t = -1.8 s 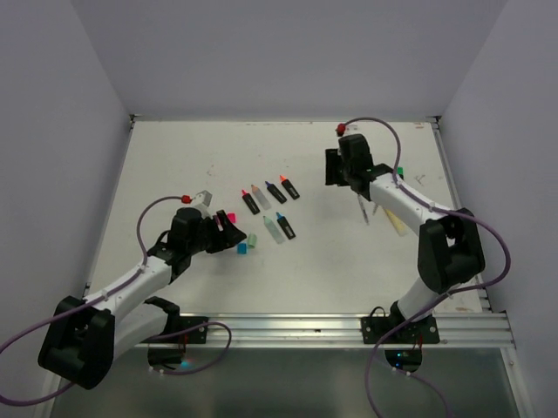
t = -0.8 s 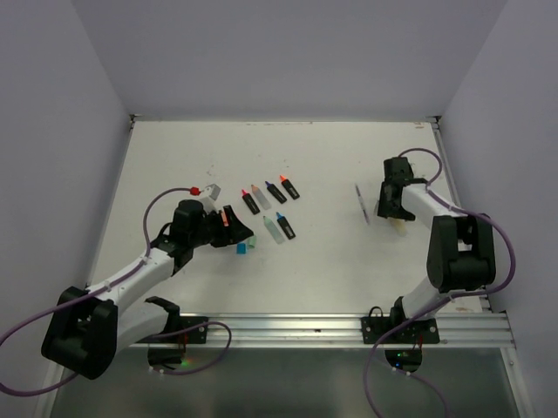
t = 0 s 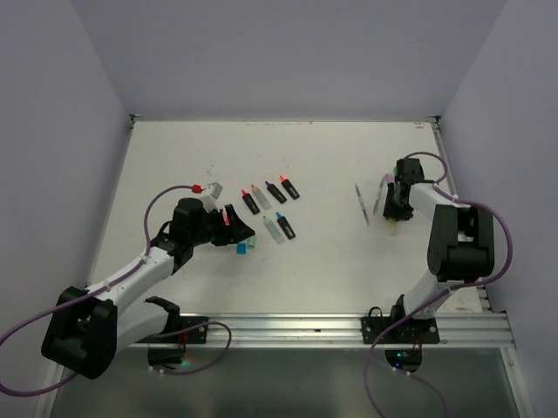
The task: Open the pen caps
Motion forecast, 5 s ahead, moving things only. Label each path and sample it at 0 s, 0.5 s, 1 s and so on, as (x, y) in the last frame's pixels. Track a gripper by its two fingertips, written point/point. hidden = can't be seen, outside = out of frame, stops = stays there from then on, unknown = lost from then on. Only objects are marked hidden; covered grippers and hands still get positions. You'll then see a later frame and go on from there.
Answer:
pale yellow highlighter: (392, 222) (357, 216) (321, 210) (296, 208) (291, 208) (288, 207) hidden (286, 205) (303, 214) (303, 221) (298, 221)
robot's left gripper: (240, 233)/(253, 232) (241, 225)/(254, 224) (263, 200)/(272, 197) (276, 191)/(286, 187) (284, 191)/(287, 190) (284, 189)/(286, 188) (275, 187)/(277, 186) (265, 165)/(267, 163) (239, 162)/(242, 160) (229, 234)/(232, 233) (232, 251)/(235, 250)
robot's right gripper: (388, 218)/(395, 219) (377, 217)/(383, 218) (311, 196)/(317, 194) (288, 207)/(293, 204) (283, 203)/(288, 200) (282, 201)/(284, 200) (275, 204)/(279, 201) (280, 223)/(284, 220) (298, 230)/(302, 228) (296, 218)/(300, 216) (292, 217)/(296, 215)

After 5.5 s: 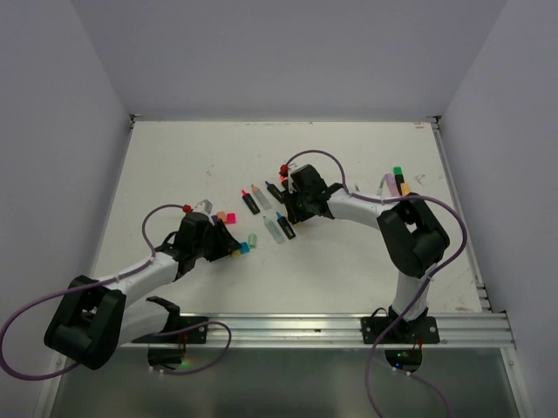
pale orange highlighter: hidden (408, 204) (408, 204) (408, 204) (408, 204) (410, 201) (395, 192) (313, 199) (290, 208) (287, 206) (284, 204)
light orange cap: (405, 189) (405, 189) (405, 189) hidden hidden hidden hidden (304, 184) (282, 193) (281, 192) hidden
robot's left gripper: (230, 249)/(240, 245) (220, 249)/(236, 242) (229, 221)/(245, 217) (238, 222)/(253, 219) (240, 219)/(255, 216) (241, 219)/(256, 217) (248, 205)/(262, 202) (265, 187)/(278, 181) (276, 191)/(290, 185) (286, 187)/(288, 186) (282, 188)/(284, 187)
robot's right gripper: (290, 218)/(297, 215) (302, 197)/(314, 193) (398, 178)/(412, 181) (405, 203)/(418, 207) (405, 207)/(416, 210) (406, 206)/(411, 207) (390, 187)/(396, 187) (308, 208)/(313, 206) (291, 213)/(296, 210) (289, 212)/(293, 209) (281, 208)/(285, 206)

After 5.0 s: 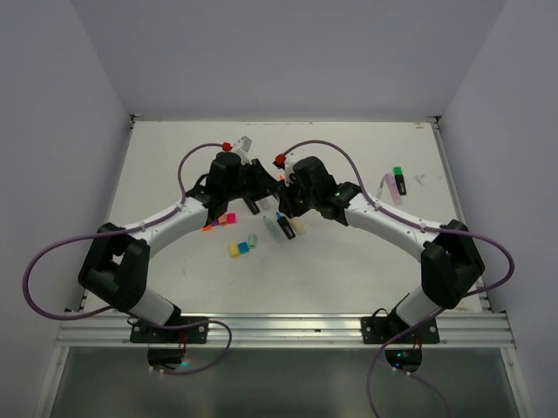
pale orange highlighter: (284, 204) (280, 205) (297, 220) (315, 209) (311, 212) (308, 214) stops
light orange cap: hidden (263, 178) (236, 159) (221, 228) (218, 257) (227, 255) stops
robot's left gripper: (281, 188)/(284, 187) (264, 168)/(267, 166) (236, 156)/(239, 154) (219, 232)/(222, 230) (218, 259)/(221, 256) (217, 258)/(228, 250) (209, 262)/(227, 249) (212, 214)/(231, 205) (235, 216)/(254, 210) (239, 211)/(257, 205) (241, 208)/(259, 203)
robot's right gripper: (281, 208)/(285, 205) (274, 207)/(279, 205) (297, 220)/(302, 217) (312, 214)/(317, 212) (308, 216)/(312, 214) (307, 216)/(311, 213) (303, 217)/(315, 212) (374, 180)/(387, 181) (386, 188)/(398, 190) (388, 192)/(399, 194) (391, 193)/(397, 194)

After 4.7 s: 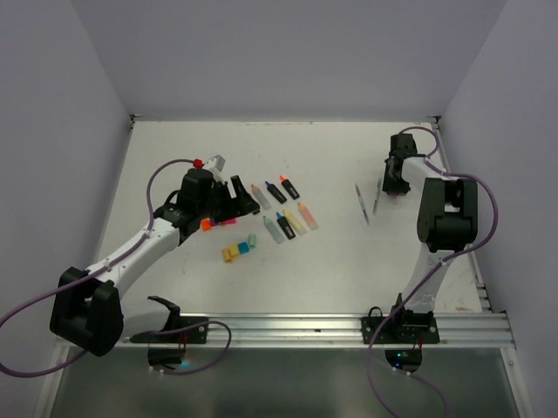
lilac highlighter: (393, 191) (380, 185) (351, 182) (311, 189) (300, 197) (299, 197) (299, 199) (298, 198) (300, 208) (312, 224) (307, 242)
lilac cap: hidden hidden hidden (304, 176) (292, 183) (291, 182) hidden (288, 180) (281, 159) (271, 172) (267, 231)
robot's left gripper: (239, 211)/(258, 206) (244, 206)/(261, 202) (264, 187)/(279, 181) (280, 177)/(294, 171) (288, 178)/(299, 173) (292, 178)/(298, 176) (294, 178)/(298, 177) (294, 177)/(297, 175) (289, 170)/(292, 168) (252, 128)/(255, 126) (267, 240)/(270, 239)
robot's right gripper: (390, 192)/(396, 193) (390, 197)/(396, 197) (336, 181)/(342, 179) (308, 199)/(313, 196) (298, 201)/(304, 198) (297, 199)/(302, 196) (294, 198)/(302, 195) (290, 195)/(298, 192) (288, 195)/(293, 193) (305, 226)/(311, 224) (302, 243)/(308, 241)

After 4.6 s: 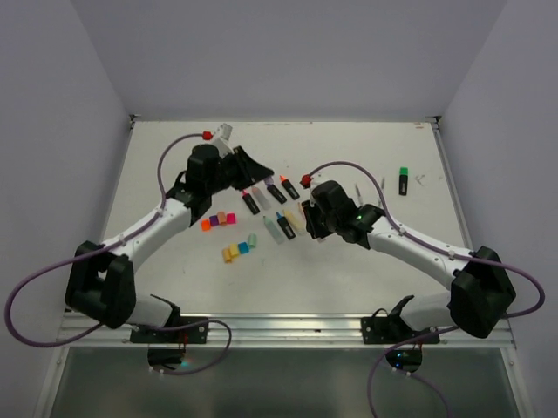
lilac highlighter: (316, 229) (304, 247) (294, 260) (289, 266) stops
lilac cap: (269, 179) (267, 251) (264, 280) (272, 282) (280, 280) stops
black-bodied green highlighter: (403, 183) (403, 183) (403, 183) (403, 183) (403, 183) (403, 183) hidden (403, 183) (403, 183) (400, 182) (391, 180)
robot's left gripper: (267, 172)/(271, 170) (269, 255)/(272, 254) (265, 279)/(269, 278) (266, 278)/(273, 275) (263, 278)/(275, 273) (260, 262)/(273, 260) (276, 228)/(293, 229) (271, 224)/(287, 224) (274, 228)/(289, 227) (276, 227)/(290, 227) (276, 224)/(291, 223)
robot's right gripper: (309, 227)/(314, 225) (296, 251)/(301, 248) (286, 260)/(291, 257) (285, 269)/(290, 267) (282, 269)/(291, 264) (303, 231)/(317, 228) (389, 180)/(403, 184) (396, 173)/(408, 178) (400, 178)/(412, 182) (399, 183)/(405, 185) (400, 190)/(405, 191)

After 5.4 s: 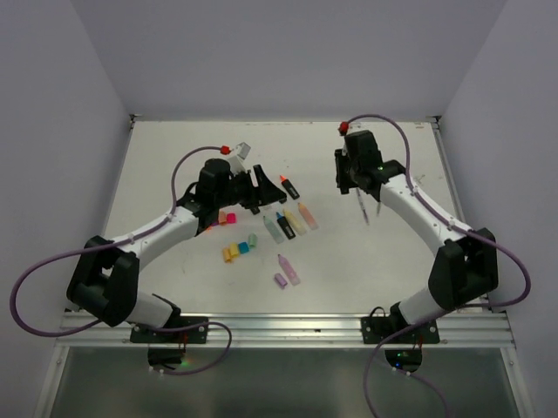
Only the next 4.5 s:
black-bodied green highlighter: (344, 182) (313, 207) (293, 219) (290, 217) (288, 217) (282, 209) (281, 222) (289, 251) (299, 257) (310, 262)
bright green cap: hidden hidden (284, 202) (282, 200) hidden hidden (269, 185) hidden hidden hidden
robot's left gripper: (272, 198)/(286, 195) (272, 193)/(285, 189) (275, 199)/(285, 195) (282, 199)/(286, 197) (285, 199)/(286, 199) (272, 184)/(273, 183) (269, 179)/(270, 178) (225, 122)/(226, 121) (246, 237)/(248, 236) (263, 271)/(264, 270)
robot's right gripper: (340, 179)/(346, 178) (299, 224)/(304, 221) (288, 217)/(293, 214) (283, 215)/(288, 213) (280, 217)/(287, 213) (271, 206)/(276, 204) (268, 202)/(274, 199) (288, 250)/(293, 247) (307, 259)/(313, 257) (305, 263)/(311, 260)

